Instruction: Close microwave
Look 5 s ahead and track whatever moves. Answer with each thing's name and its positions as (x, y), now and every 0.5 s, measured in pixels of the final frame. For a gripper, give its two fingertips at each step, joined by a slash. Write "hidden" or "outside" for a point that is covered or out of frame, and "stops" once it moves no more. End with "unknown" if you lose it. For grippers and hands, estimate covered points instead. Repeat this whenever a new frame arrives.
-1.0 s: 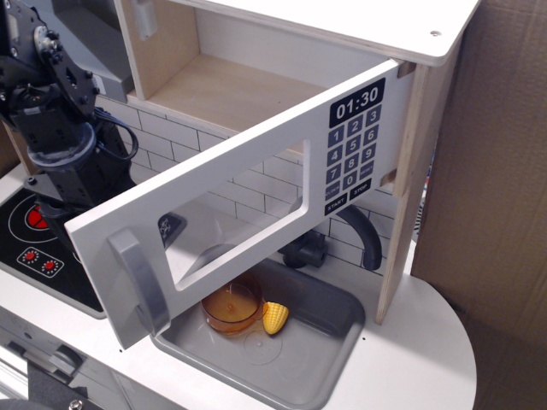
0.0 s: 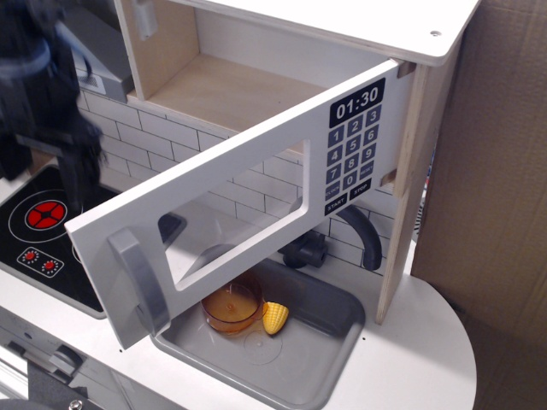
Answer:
white microwave door: (246, 203) (246, 203) (246, 203) (240, 189) (229, 165) (228, 145) (228, 138) (228, 138) (228, 138) (235, 121) (243, 104)
black robot gripper: (11, 179)/(78, 213) (59, 135)/(131, 153) (154, 120)/(238, 137) (159, 133)/(234, 159) (132, 117)/(197, 150) (109, 106)/(176, 138) (97, 100)/(177, 135) (130, 190)/(210, 209) (161, 213)/(233, 230) (165, 179)/(232, 198) (169, 146)/(230, 167)

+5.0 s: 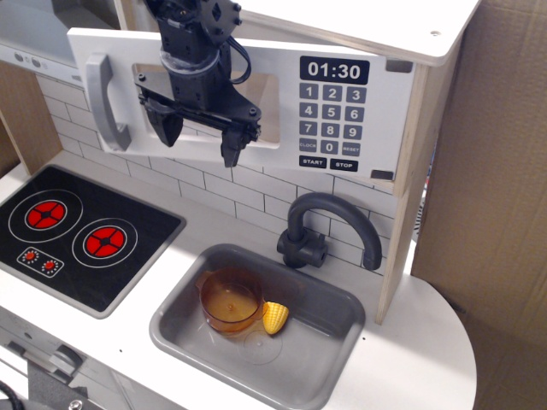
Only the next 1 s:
white microwave door: (243, 104) (250, 95) (257, 86)
black robot gripper: (169, 146)/(230, 167) (176, 130)/(234, 151) (180, 113)/(237, 132)

